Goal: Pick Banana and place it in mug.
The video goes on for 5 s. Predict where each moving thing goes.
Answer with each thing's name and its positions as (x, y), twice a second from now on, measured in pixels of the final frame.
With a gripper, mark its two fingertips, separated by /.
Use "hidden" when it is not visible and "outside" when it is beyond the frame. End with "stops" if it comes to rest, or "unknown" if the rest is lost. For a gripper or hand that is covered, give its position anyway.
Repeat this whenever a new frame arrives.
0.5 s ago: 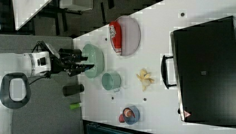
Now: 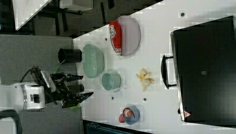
yellow plush peeled banana: (145, 79) (145, 79) (145, 79) (145, 79) (145, 77) (145, 74) (127, 71) (103, 69) (89, 80) (80, 88) (92, 86)
black two-finger gripper: (83, 77)/(93, 93) (102, 77)/(109, 88) (120, 77)/(125, 83) (139, 77)/(141, 78) (142, 77)/(144, 78) (146, 77)/(147, 78) (130, 75)/(131, 76) (106, 72)/(108, 73) (94, 82)/(93, 83) (85, 90)/(84, 92) (89, 88)/(92, 91)

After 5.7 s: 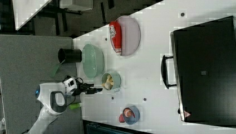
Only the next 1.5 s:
black two-finger gripper: (94, 85)/(103, 90) (81, 76)/(90, 83) (77, 72)/(86, 84) (76, 71)/(85, 88)

